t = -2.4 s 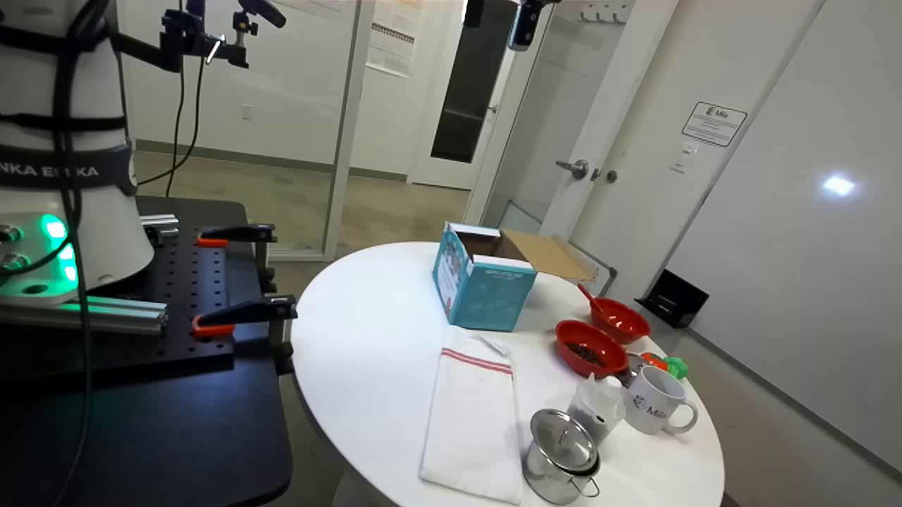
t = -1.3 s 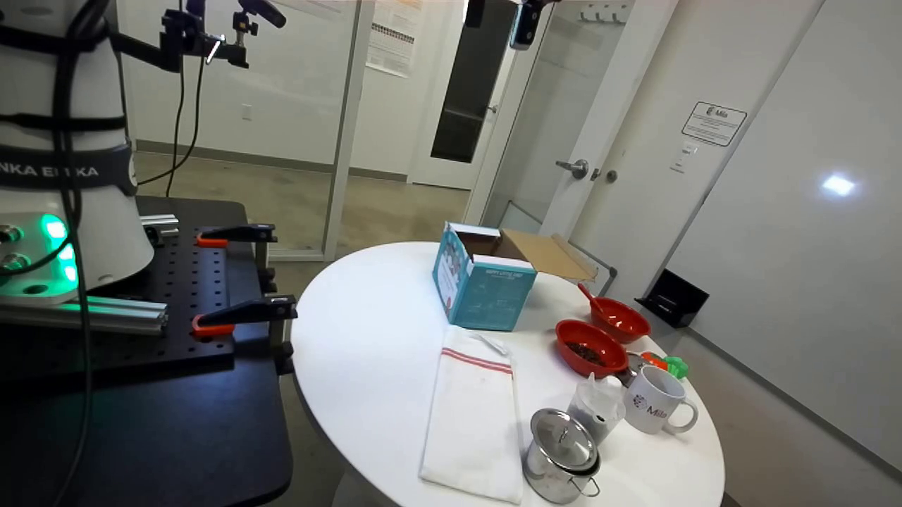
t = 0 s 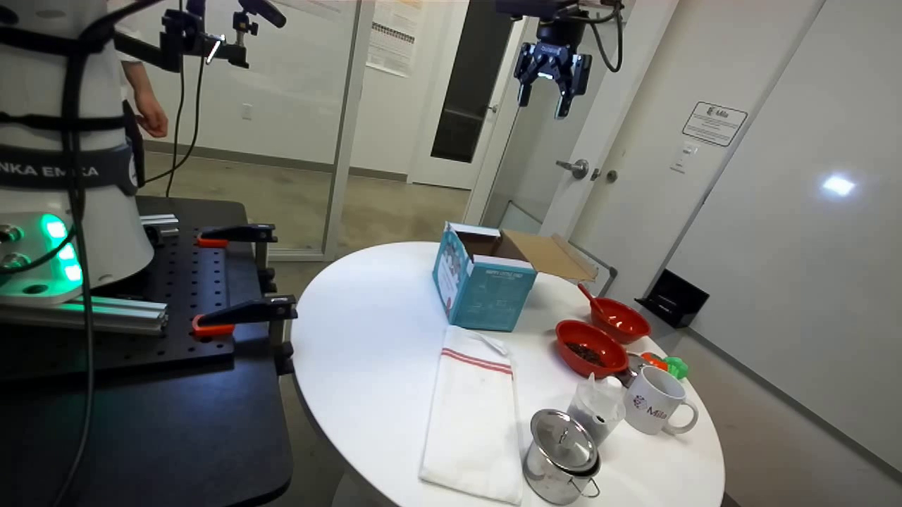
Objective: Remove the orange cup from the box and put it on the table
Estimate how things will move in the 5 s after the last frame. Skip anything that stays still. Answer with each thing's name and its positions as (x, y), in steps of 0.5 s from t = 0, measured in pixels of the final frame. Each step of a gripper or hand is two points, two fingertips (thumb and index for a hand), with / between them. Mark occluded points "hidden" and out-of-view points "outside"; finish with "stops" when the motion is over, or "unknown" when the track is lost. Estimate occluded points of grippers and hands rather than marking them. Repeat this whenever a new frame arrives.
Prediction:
person's left-side hand: (145, 124)/(159, 137) (170, 124)/(170, 134) (180, 114)/(176, 132) (177, 116)/(174, 132) (178, 122)/(175, 134) stops
gripper: (559, 120)/(525, 109) (562, 146)/(533, 134) (540, 198)/(514, 184) (517, 228)/(496, 211) (520, 231)/(502, 213) (492, 211)/(482, 198) (459, 187)/(460, 177) (475, 203)/(478, 193) (476, 203)/(480, 193) (488, 214)/(493, 204) (490, 231)/(496, 221)

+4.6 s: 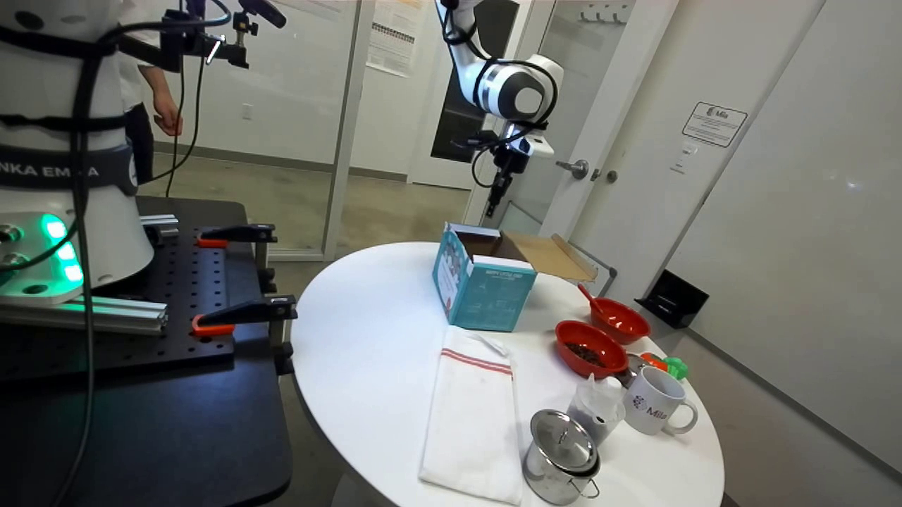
orange-red cup: hidden hidden hidden hidden hidden hidden hidden hidden hidden (492, 251) (493, 223)
gripper: (490, 217)/(494, 207) (489, 234)/(495, 224) (479, 248)/(486, 238) (478, 260)/(485, 250) (486, 268)/(491, 256) (493, 281)/(494, 266) (490, 284)/(491, 270) (488, 277)/(488, 272) (488, 274)/(489, 272) (495, 256)/(495, 255) (492, 211)/(492, 210)

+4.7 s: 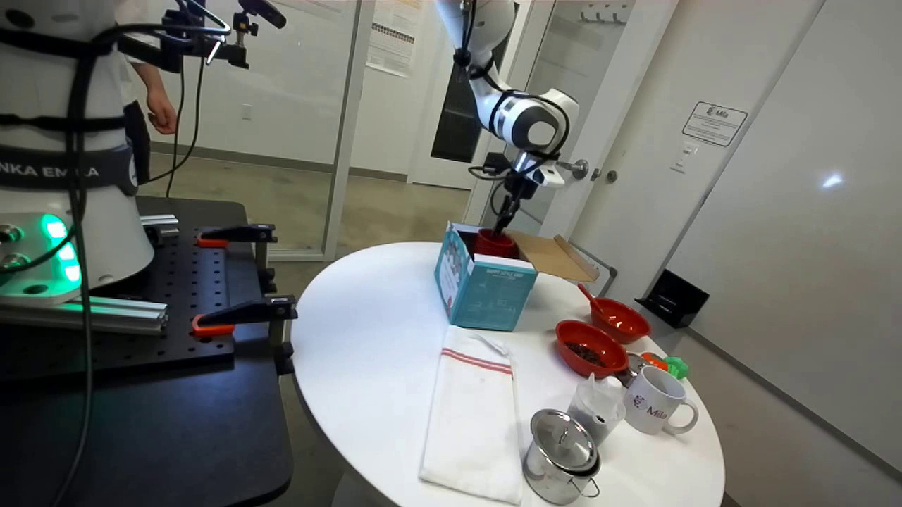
orange-red cup: (492, 251) (494, 199) (493, 188) (489, 199) (471, 227) (474, 242) (477, 257) (491, 288) (485, 321) (483, 340) (485, 343)
gripper: (495, 238)/(495, 237) (495, 186)/(495, 185) (509, 161)/(510, 160) (502, 189)/(504, 188) (488, 214)/(491, 214) (477, 218)/(480, 218) (489, 241)/(493, 240) (509, 274)/(512, 274) (505, 310)/(508, 310) (502, 328)/(506, 328) (505, 337)/(508, 337)

